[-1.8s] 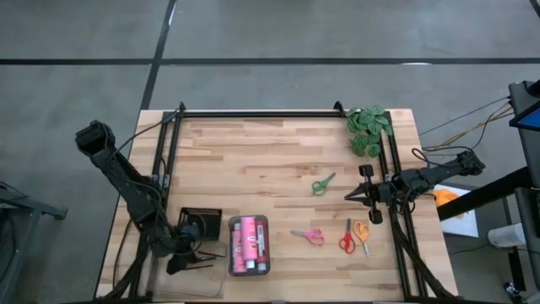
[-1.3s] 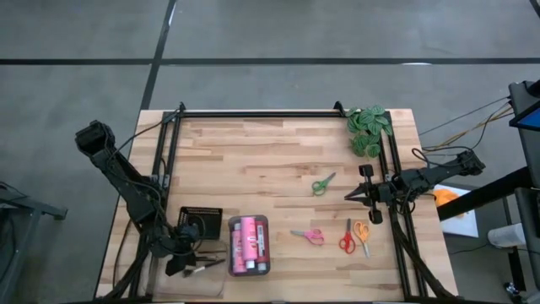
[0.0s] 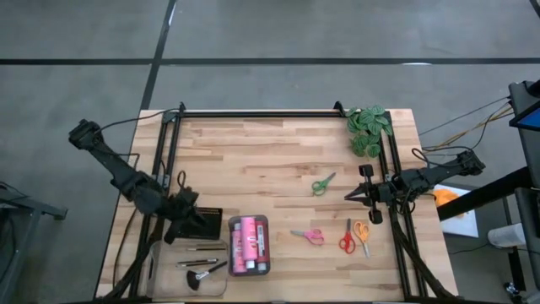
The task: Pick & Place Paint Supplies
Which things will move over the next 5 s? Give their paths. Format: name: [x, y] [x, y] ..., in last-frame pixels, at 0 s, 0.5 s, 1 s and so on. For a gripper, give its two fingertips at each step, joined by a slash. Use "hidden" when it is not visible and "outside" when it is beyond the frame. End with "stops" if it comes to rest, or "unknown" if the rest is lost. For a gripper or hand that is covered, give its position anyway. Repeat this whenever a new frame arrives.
robot's left gripper: [211, 227]/[208, 232] [225, 184]/[223, 192] [218, 161]/[218, 169] [219, 157]/[220, 164] [219, 157]/[220, 164] [220, 158]/[220, 164] [220, 161]/[220, 168] [215, 170]/[216, 176] stops
robot's right gripper: [345, 199]/[345, 198] [345, 199]/[345, 198] [345, 199]/[345, 198] [345, 199]/[345, 198] [345, 199]/[345, 198] [345, 199]/[345, 198] [345, 199]/[345, 198] [344, 193]/[344, 193] [348, 181]/[348, 181] [344, 175]/[344, 175] [325, 177]/[325, 176]

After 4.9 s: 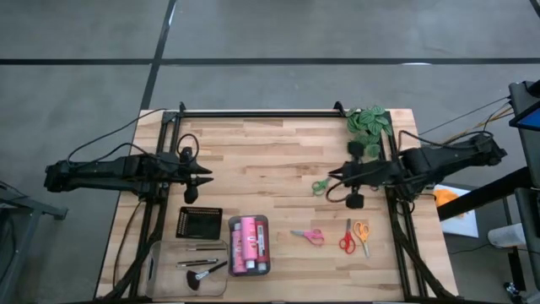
green scissors: [322, 185] [322, 185] hidden hidden hidden hidden hidden [286, 180] [268, 179] [246, 182] [240, 185]
robot's right gripper: [330, 174]/[330, 174] [323, 183]/[323, 182] [322, 192]/[322, 192] [322, 196]/[321, 190] [324, 200]/[322, 193] [323, 197]/[323, 197] [316, 193]/[316, 192] [288, 189]/[288, 188] [266, 192]/[266, 192] [238, 195]/[238, 194] [234, 199]/[234, 198]

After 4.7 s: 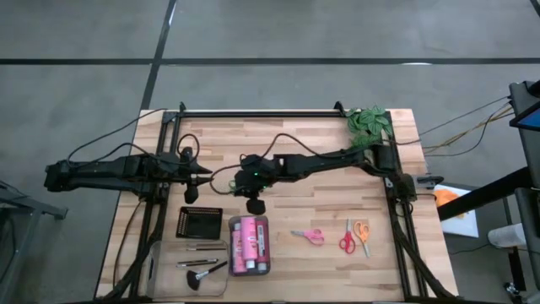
robot's right gripper: [236, 195]/[236, 195] [234, 200]/[234, 199] [235, 198]/[235, 196] [234, 199]/[234, 195] [233, 180]/[233, 176] [274, 173]/[274, 169] [305, 170]/[305, 165] stops

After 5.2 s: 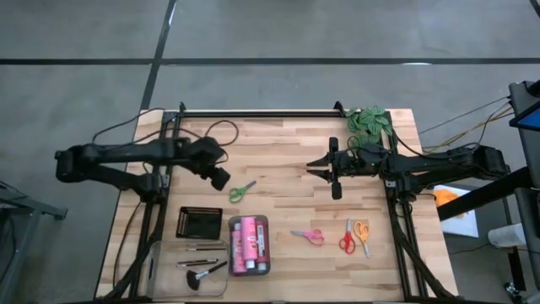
green scissors: [240, 192] [240, 192] [240, 192] [240, 190] [240, 190] [240, 190] [231, 196] [216, 204] [201, 213] [199, 217] [199, 222]
robot's left gripper: [223, 176]/[228, 180] [228, 181]/[233, 188] [229, 182]/[234, 190] [229, 185]/[232, 191] [231, 186]/[231, 187] [232, 187]/[232, 187] [226, 186]/[226, 186] [206, 194]/[206, 194] [187, 209]/[187, 210] [185, 216]/[185, 216] [186, 219]/[186, 220]

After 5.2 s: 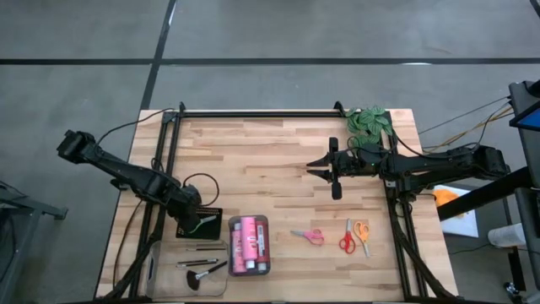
robot's left gripper: [186, 220]/[186, 220] [187, 219]/[189, 221] [188, 218]/[191, 222] [208, 194]/[211, 197] [232, 148]/[234, 151] stops
robot's right gripper: [307, 170]/[307, 166] [307, 170]/[307, 166] [307, 170]/[307, 166] [307, 170]/[307, 166] [307, 170]/[307, 166] [307, 170]/[307, 166] [307, 170]/[307, 166] [307, 170]/[307, 165] [307, 169]/[307, 165] [323, 198]/[324, 194] [317, 221]/[317, 217]

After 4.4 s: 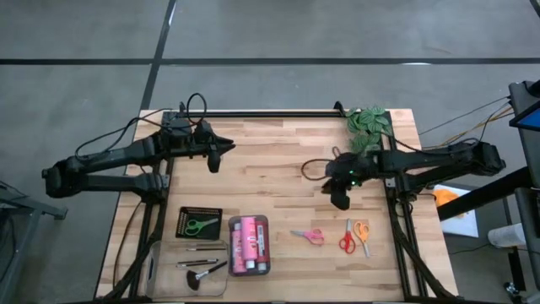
pink scissors: [310, 236] [310, 236] [310, 236] [310, 236] [310, 235] [310, 234] [310, 234] [302, 220] [280, 207] [257, 193] [242, 194]
robot's right gripper: [322, 193]/[323, 189] [318, 217]/[319, 213] [317, 228]/[318, 225] [318, 233]/[319, 229] [316, 229]/[318, 226] [317, 228]/[318, 228] [316, 228]/[316, 228] [310, 216]/[310, 216] [283, 197]/[283, 197] [266, 190]/[266, 190] [251, 190]/[251, 190]

